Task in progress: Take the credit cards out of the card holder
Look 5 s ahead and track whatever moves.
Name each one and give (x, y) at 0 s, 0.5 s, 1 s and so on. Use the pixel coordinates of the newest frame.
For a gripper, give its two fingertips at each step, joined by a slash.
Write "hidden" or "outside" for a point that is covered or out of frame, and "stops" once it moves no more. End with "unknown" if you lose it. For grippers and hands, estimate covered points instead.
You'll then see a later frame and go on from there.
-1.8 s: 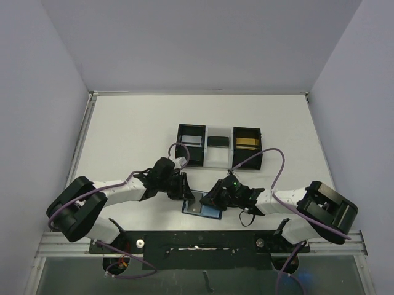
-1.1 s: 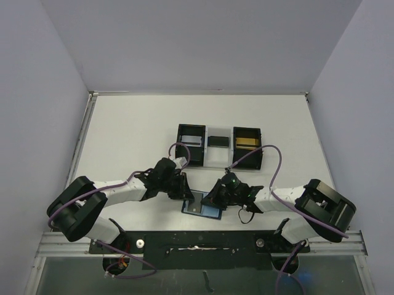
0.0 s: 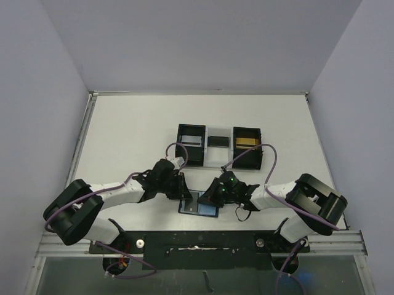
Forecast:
blue card holder: (199, 203) (199, 203) (199, 203) (199, 203) (202, 204) (204, 205) (204, 205) (203, 206) (205, 207) (207, 208) (211, 211)
black credit card: (191, 202) (191, 202) (191, 202) (192, 201) (195, 202) (197, 204) (197, 204) (197, 204) (199, 204) (201, 206) (205, 209)
right gripper: (198, 199)/(201, 203) (198, 199)/(201, 203) (196, 198)/(199, 202) (197, 198)/(200, 202) (201, 199)/(204, 202) (202, 201)/(204, 204) (202, 201)/(204, 204) (202, 201)/(204, 204) (205, 202)/(206, 205) (207, 204)/(209, 207) (211, 207)/(212, 209)

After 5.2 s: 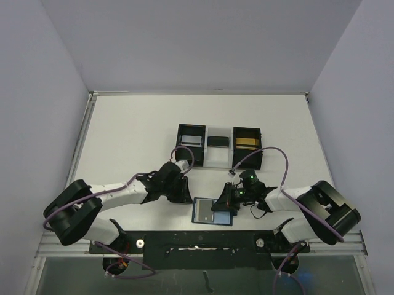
left gripper: (191, 203)/(190, 197) (197, 204)/(195, 198) (203, 204)/(201, 199) (203, 205)/(201, 200) (202, 205)/(201, 200) (201, 206)/(200, 200) (201, 206)/(200, 201) (200, 206)/(199, 201) (199, 207)/(198, 201) (200, 209)/(199, 203) (203, 212)/(205, 205)

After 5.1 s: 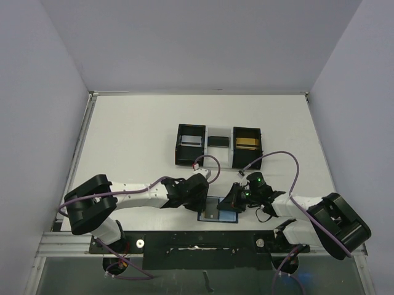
blue card holder: (218, 210) (219, 210) (221, 211) (223, 211) stops
black credit card: (212, 209) (213, 208) (216, 208) (218, 208) stops
left gripper: (203, 211)/(205, 205) (207, 210)/(212, 204) (209, 211)/(214, 204) (208, 210)/(213, 204) (206, 211)/(212, 204) (208, 212)/(214, 205) (214, 214)/(221, 208) (215, 214)/(222, 207) (214, 213)/(221, 207) (213, 213)/(220, 207) (211, 210)/(217, 204)
right gripper: (217, 206)/(218, 209) (218, 206)/(219, 208) (221, 206)/(222, 209) (224, 207)/(225, 209) (224, 208)/(226, 211) (224, 208)/(227, 211) (224, 208)/(227, 211) (226, 209)/(228, 212) (229, 210)/(230, 212) (228, 207)/(231, 211) (225, 206)/(227, 210)

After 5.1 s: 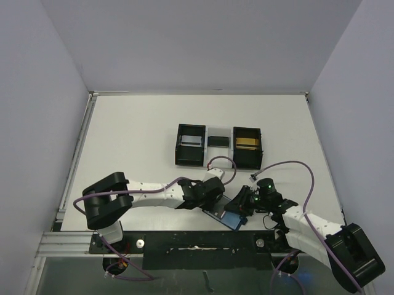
blue card holder: (225, 211) (226, 211) (228, 210) (226, 208) (220, 205) (215, 202) (212, 201) (214, 200) (219, 201) stops
black credit card: (220, 208) (222, 207) (223, 207) (220, 206) (214, 203) (208, 200) (206, 200) (208, 199) (214, 200) (218, 203) (219, 201)
left gripper: (210, 210)/(216, 203) (207, 209)/(211, 202) (203, 208)/(206, 201) (202, 206)/(204, 199) (202, 203)/(203, 197) (202, 200)/(202, 194) (201, 199)/(200, 193) (200, 199)/(199, 193) (202, 201)/(200, 195) (202, 202)/(200, 196) (208, 199)/(210, 195)
right gripper: (224, 206)/(227, 210) (226, 206)/(228, 209) (228, 206)/(230, 209) (225, 204)/(227, 207) (219, 201)/(221, 203) (213, 198)/(215, 200) (210, 196)/(212, 199) (213, 195)/(214, 198) (220, 197)/(221, 199) (224, 199)/(225, 201) (225, 198)/(226, 200)

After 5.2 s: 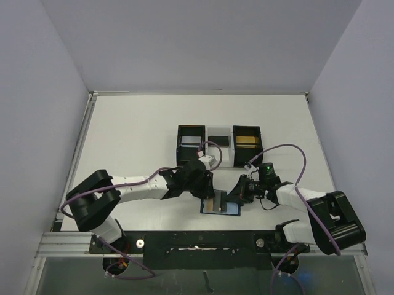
black credit card: (220, 201) (218, 200) (217, 200) (217, 199) (217, 200) (217, 200) (222, 199) (222, 200) (221, 200) (222, 198) (225, 195)

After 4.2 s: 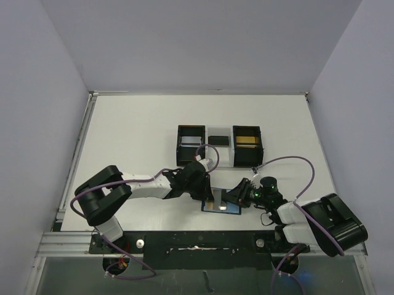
black credit card: (220, 200) (223, 197) (226, 194) (229, 191) (223, 178) (225, 156) (222, 141) hidden hidden hidden hidden
left gripper: (211, 202)/(213, 199) (207, 201)/(210, 197) (204, 201)/(206, 196) (200, 200)/(203, 195) (190, 182)/(189, 170) (163, 166)/(156, 147) (146, 162)/(138, 141) (149, 160)/(140, 140) stops
right gripper: (222, 196)/(224, 199) (226, 194)/(227, 197) (229, 191)/(231, 194) (233, 189)/(234, 192) (226, 178)/(228, 181) (228, 156)/(229, 159) (221, 139)/(222, 142) (213, 143)/(215, 147) (211, 142)/(213, 145) stops

